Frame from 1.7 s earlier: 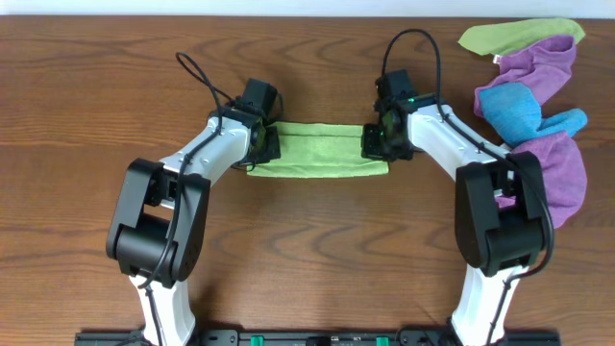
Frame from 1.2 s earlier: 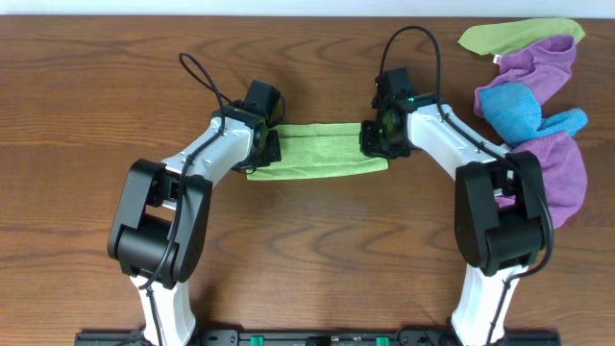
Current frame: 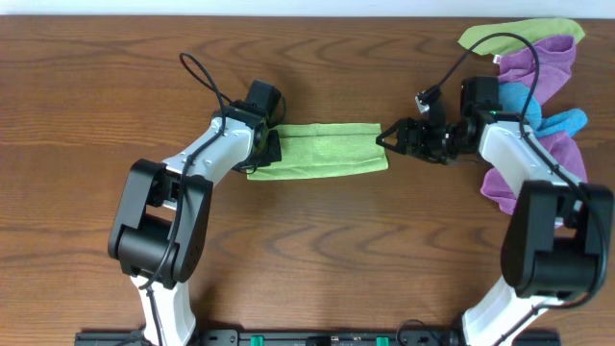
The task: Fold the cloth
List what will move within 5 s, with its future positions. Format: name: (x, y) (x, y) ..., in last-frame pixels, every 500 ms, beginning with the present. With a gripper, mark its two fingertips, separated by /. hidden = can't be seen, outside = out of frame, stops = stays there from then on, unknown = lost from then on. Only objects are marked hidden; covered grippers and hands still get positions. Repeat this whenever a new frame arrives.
light green cloth: (318, 151) (318, 151) (318, 151) (320, 149) (325, 143) (328, 141) (316, 145) (303, 146) (298, 147) stops
left gripper: (258, 157)/(262, 158) (258, 157)/(262, 158) (258, 157)/(263, 158) (241, 139)/(254, 140) (199, 94)/(231, 97) (161, 89)/(201, 93) (129, 136)/(174, 140) (121, 171)/(167, 175) (121, 180)/(166, 184) (118, 175)/(163, 179) (141, 161)/(181, 168)
right gripper: (378, 142)/(381, 136) (382, 145)/(385, 140) (371, 148)/(374, 143) (370, 144)/(371, 140) (380, 133)/(382, 128) (379, 120)/(383, 117) (332, 133)/(336, 131) (286, 159)/(289, 156) (269, 165)/(273, 162) (259, 165)/(268, 157) (271, 153)/(283, 144)

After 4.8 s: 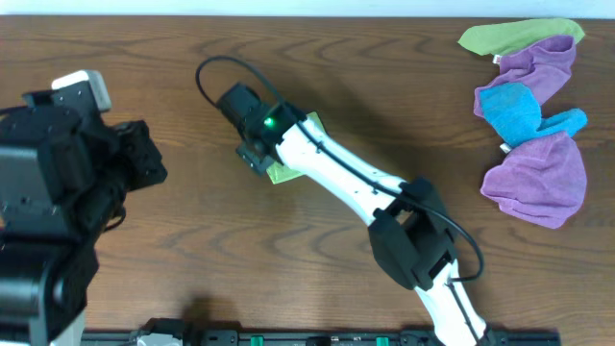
light green cloth: (297, 148) (297, 148) (297, 148) (297, 148) (297, 148) (297, 148) (294, 144) (272, 124) (178, 57) (116, 36) (132, 38)
left gripper: (115, 171)/(161, 175) (179, 146)/(210, 158) (230, 133)/(249, 149) (260, 140)/(272, 152) (269, 142)/(278, 151) (278, 144)/(282, 149) (277, 144)/(280, 148) (256, 128)/(259, 132) (170, 57)/(172, 61) (110, 36)/(114, 37) (124, 38)/(128, 41)
right gripper: (254, 165)/(265, 154) (297, 135)/(308, 129) (326, 119)/(337, 116) (332, 125)/(344, 121) (328, 130)/(339, 126) (324, 135)/(334, 131) (327, 133)/(338, 129) (336, 124)/(347, 121) (358, 97)/(371, 95) (366, 91)/(380, 88) (366, 90)/(380, 87)

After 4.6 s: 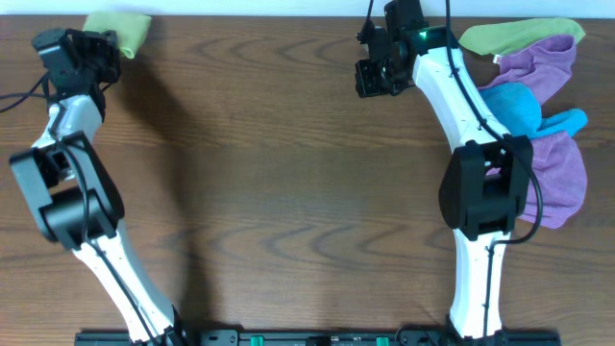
light green cloth: (117, 35) (135, 38) (146, 37) (152, 40) stops
left gripper: (110, 34)/(114, 36) (128, 39)/(132, 42) (137, 38)/(141, 42) (138, 24)/(155, 63) (137, 18)/(157, 56) (135, 14)/(157, 41) (184, 55)/(214, 70) (227, 109)/(268, 117) (202, 166)/(258, 180) (193, 187)/(261, 198) (184, 209)/(265, 216)
right gripper: (366, 90)/(380, 87) (366, 90)/(380, 87) (366, 90)/(380, 87) (366, 90)/(380, 87) (367, 86)/(382, 82) (367, 80)/(386, 76) (385, 81)/(412, 74) (408, 91)/(446, 80) (426, 136)/(480, 117) (432, 191)/(494, 173) (439, 246)/(508, 229)

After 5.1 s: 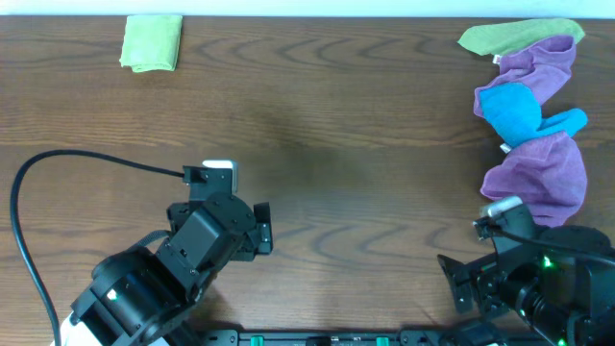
left gripper: (183, 213)/(265, 219) (148, 203)/(239, 186) (126, 192)/(207, 165) (123, 187)/(190, 178) (133, 207)/(200, 200) (139, 216)/(206, 206) (142, 213)/(202, 205) (144, 208)/(201, 204) stops
right gripper: (440, 257)/(511, 240) (440, 257)/(511, 240) (440, 257)/(511, 240) (440, 257)/(511, 240) (440, 257)/(511, 240) (440, 257)/(511, 240) (440, 257)/(511, 240) (440, 257)/(511, 240) (441, 253)/(513, 238) (448, 232)/(521, 225) (447, 225)/(517, 222)

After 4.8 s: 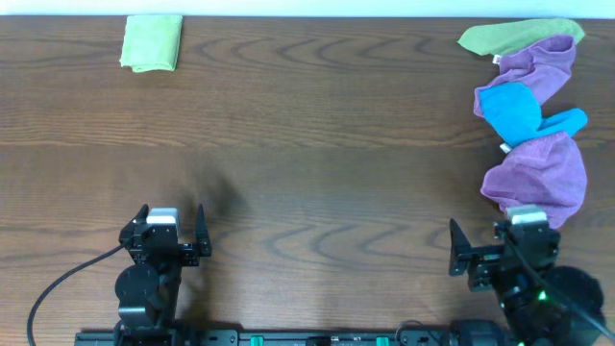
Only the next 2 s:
right gripper: (453, 220)/(527, 217) (439, 232)/(503, 230) (432, 238)/(491, 236) (428, 240)/(487, 238) (425, 243)/(482, 240)

